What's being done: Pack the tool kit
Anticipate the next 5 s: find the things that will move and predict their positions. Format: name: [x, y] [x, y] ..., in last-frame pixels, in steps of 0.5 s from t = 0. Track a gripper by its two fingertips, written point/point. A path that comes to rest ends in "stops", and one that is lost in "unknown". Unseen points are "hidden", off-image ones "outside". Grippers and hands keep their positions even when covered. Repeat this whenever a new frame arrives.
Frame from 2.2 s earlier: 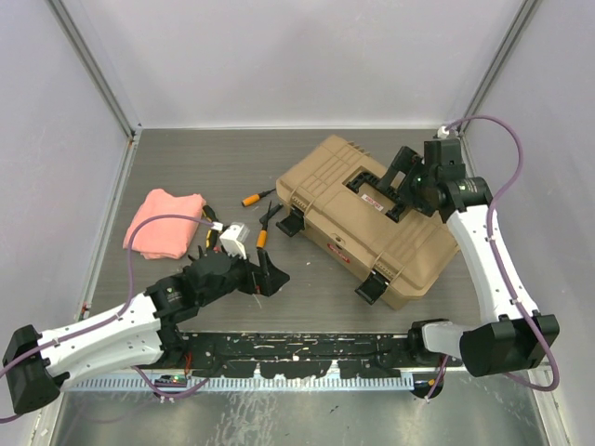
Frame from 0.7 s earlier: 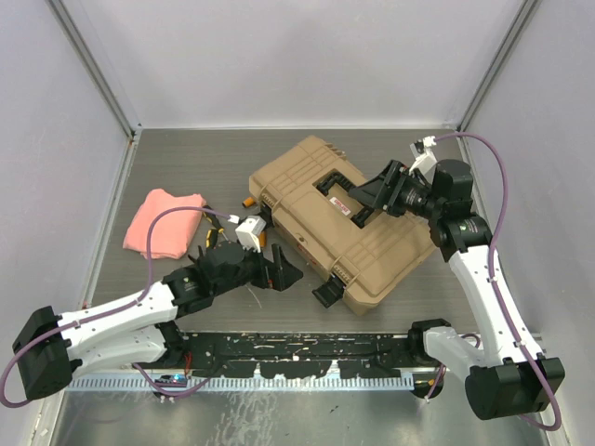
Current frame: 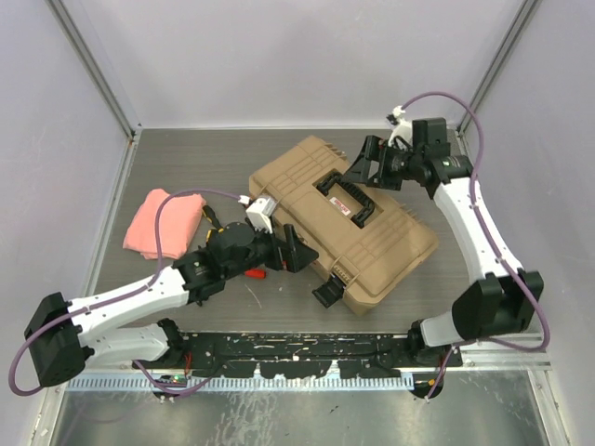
robot's left gripper: [292, 246]/[316, 252] [297, 244]/[321, 248] [303, 248]/[326, 252] [302, 248]/[325, 253] [296, 241]/[318, 246] [299, 240]/[320, 243] [305, 237]/[323, 236] [314, 239]/[331, 238] [320, 240]/[337, 240] [320, 237]/[340, 239] [338, 217]/[358, 221]
robot's right gripper: [342, 179]/[364, 183] [335, 190]/[354, 193] [324, 206]/[338, 204] [330, 207]/[339, 204] [334, 200]/[342, 198] [334, 199]/[342, 198] [334, 197]/[342, 196] [335, 196]/[342, 195] [326, 185]/[346, 183] [356, 155]/[389, 154] [416, 171]/[456, 173]

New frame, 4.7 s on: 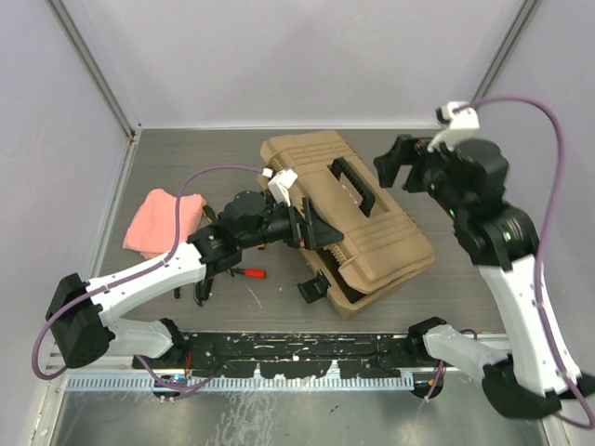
tan toolbox: [345, 223] [354, 216] [354, 216] [350, 216] [350, 216] [350, 216] [351, 215] [348, 212] [349, 210] stops
robot's left gripper: [323, 231]/[343, 234] [345, 213]/[365, 218] [344, 211]/[365, 217] [340, 208]/[359, 213] [338, 208]/[358, 213] [339, 206]/[359, 210] [341, 204]/[361, 208] [334, 195]/[358, 201] [336, 190]/[360, 196] [337, 188]/[361, 194] [325, 175]/[350, 178]
robot's right gripper: [376, 159]/[413, 157] [414, 176]/[455, 176] [384, 210]/[420, 193] [379, 252]/[406, 218] [374, 241]/[398, 206] [369, 236]/[393, 207] [370, 214]/[397, 183] [373, 229]/[401, 194] [363, 223]/[387, 191] [342, 225]/[366, 191] [358, 213]/[389, 184]

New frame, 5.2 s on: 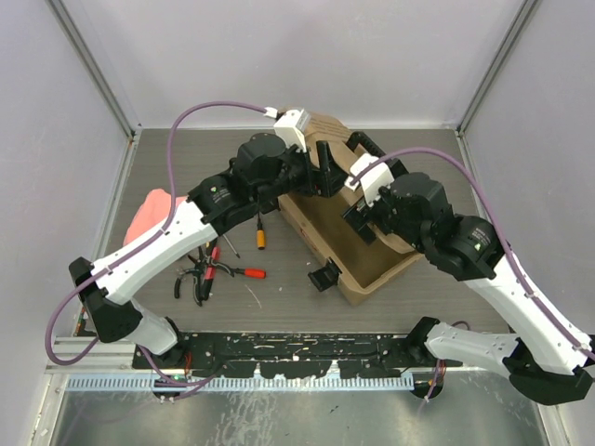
tan toolbox: [351, 206] [353, 204] [355, 201] [357, 199] [357, 197] [359, 192] [363, 183] [373, 175] [377, 173] [385, 172] [398, 170]
robot's left gripper: [323, 171]/[348, 175] [324, 163]/[350, 166] [274, 186]/[303, 184] [292, 227]/[321, 217] [301, 225]/[329, 211] [312, 225]/[328, 217] [313, 224]/[327, 217] [313, 220]/[328, 214] [314, 219]/[329, 213] [321, 218]/[338, 214] [321, 225]/[349, 224]
robot's right gripper: [356, 215]/[387, 185] [350, 218]/[376, 188] [356, 201]/[386, 177] [360, 190]/[395, 169] [361, 187]/[397, 166] [376, 163]/[415, 144] [400, 133]/[441, 117] [427, 111]/[470, 103] [435, 100]/[479, 95] [407, 123]/[448, 108] [377, 153]/[405, 141]

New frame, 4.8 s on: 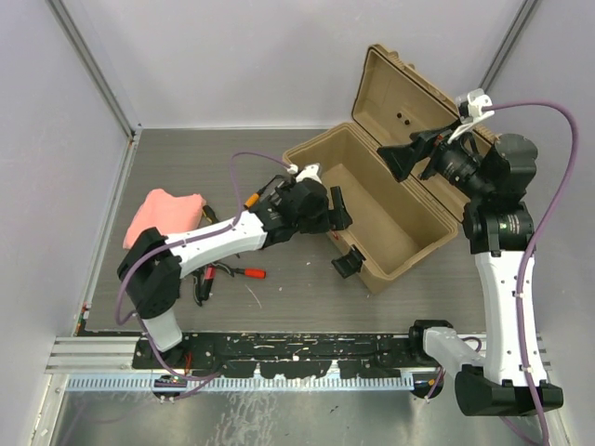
black pliers: [209, 276] [209, 276] [209, 276] [209, 276] [209, 276] [209, 276] [209, 276] [207, 270] [206, 260] [225, 227] [235, 211]
robot's left gripper: [324, 225]/[350, 222] [289, 223]/[321, 223] [219, 253]/[251, 243] [200, 272]/[229, 256] [208, 278]/[234, 261] [214, 272]/[232, 256] [218, 273]/[230, 262] [221, 269]/[224, 266] [219, 262]/[222, 258] [237, 241]/[241, 238] [241, 231]/[244, 231]
robot's right gripper: [380, 148]/[410, 134] [367, 160]/[394, 149] [314, 196]/[340, 183] [289, 228]/[318, 210] [314, 213]/[349, 200] [310, 213]/[345, 201] [312, 214]/[347, 203] [316, 213]/[351, 202] [316, 213]/[352, 203] [311, 217]/[346, 207] [291, 219]/[318, 211]

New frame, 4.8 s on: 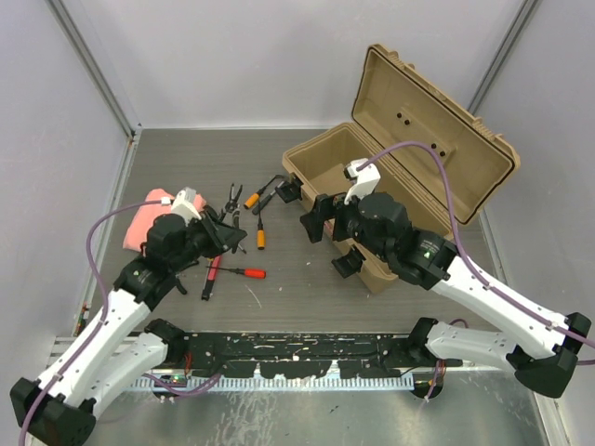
black pliers: [229, 212] [244, 208] [255, 205] [259, 204] [269, 205] [310, 206] [350, 206] [363, 209] stops
robot's left gripper: [240, 233]/[243, 232] [254, 237]/[257, 238] [259, 239]/[262, 241] [267, 236]/[270, 237] [266, 235]/[281, 241] [249, 242]/[273, 247] [240, 249]/[268, 251] [225, 250]/[255, 250] [194, 250]/[224, 243] [187, 247]/[217, 241] [206, 244]/[237, 241]
robot's right gripper: [302, 217]/[335, 208] [263, 222]/[282, 219] [253, 222]/[263, 222] [256, 222]/[263, 222] [269, 221]/[273, 222] [336, 180]/[341, 179] [360, 198]/[364, 197] [374, 210]/[378, 209] [370, 208]/[374, 206] [357, 208]/[368, 203] [342, 195]/[361, 187]

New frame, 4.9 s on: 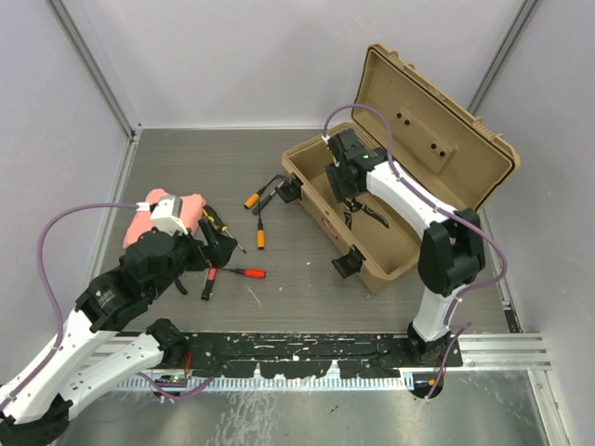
red-handled screwdriver: [240, 271] [240, 271] [240, 271] [240, 271] [240, 271] [240, 272] [242, 273] [243, 262] [241, 252] [239, 248] [239, 247]
robot's left gripper: [204, 242]/[236, 240] [208, 251]/[241, 247] [198, 263]/[229, 254] [221, 284]/[239, 261] [229, 289]/[245, 265] [229, 281]/[241, 263] [237, 273]/[239, 271] [241, 258]/[242, 256] [238, 247]/[240, 246] [240, 244]/[241, 243] [243, 244]/[244, 242]
robot's right gripper: [343, 198]/[361, 191] [343, 178]/[374, 170] [326, 200]/[348, 194] [321, 200]/[342, 201] [323, 203]/[345, 201] [325, 206]/[347, 204] [327, 209]/[350, 207] [321, 211]/[341, 208] [278, 245]/[296, 233] [255, 261]/[274, 241] [244, 262]/[264, 251]

